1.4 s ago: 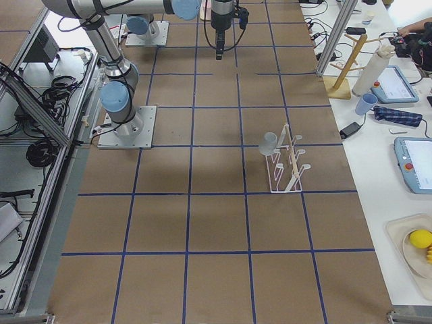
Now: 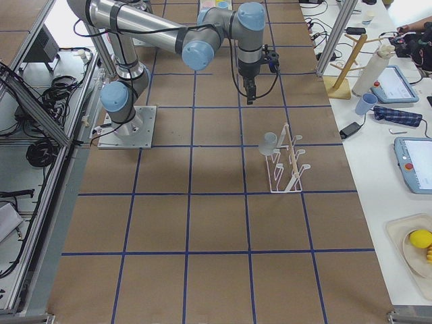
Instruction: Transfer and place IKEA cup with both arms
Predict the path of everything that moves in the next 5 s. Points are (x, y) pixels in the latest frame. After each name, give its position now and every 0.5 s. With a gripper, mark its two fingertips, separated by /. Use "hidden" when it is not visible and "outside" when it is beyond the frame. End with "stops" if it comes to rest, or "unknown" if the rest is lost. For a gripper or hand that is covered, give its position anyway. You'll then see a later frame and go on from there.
robot's right gripper: (248, 91)/(252, 107) (260, 112)/(264, 128) (264, 125)/(268, 141) (264, 132)/(268, 148) (266, 132)/(269, 149) (269, 134)/(273, 150) (269, 134)/(272, 150) stops

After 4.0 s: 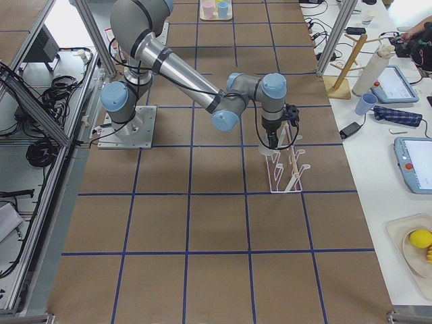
translucent white plastic cup: (268, 144) (268, 143) (269, 142) (270, 139) (263, 114) (256, 90) (250, 54) hidden hidden hidden hidden
robot's left gripper: outside outside outside outside outside outside (238, 2)/outside outside outside outside outside
robot's right gripper: (269, 135)/(272, 149) (269, 137)/(271, 149) (270, 135)/(273, 147) (271, 130)/(274, 141) (267, 121)/(271, 133) (257, 91)/(262, 102) (248, 47)/(253, 59) (245, 10)/(248, 25) outside/(250, 9) outside/(248, 11) outside/(244, 8)

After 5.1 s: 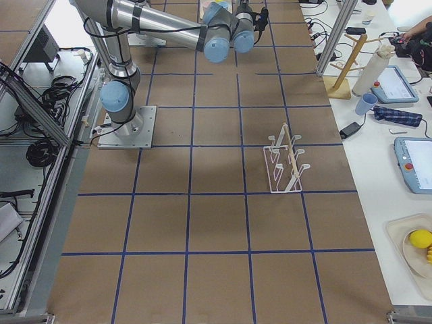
robot's left gripper: outside outside outside outside outside (246, 7)/(247, 7) (239, 6)/(239, 6) outside outside outside outside
robot's right gripper: outside/(243, 8) outside/(241, 6) outside/(242, 6) outside/(242, 8) outside/(251, 19) (248, 18)/(242, 39) (243, 33)/(236, 53) (226, 46)/(221, 62) (221, 53)/(217, 66) stops

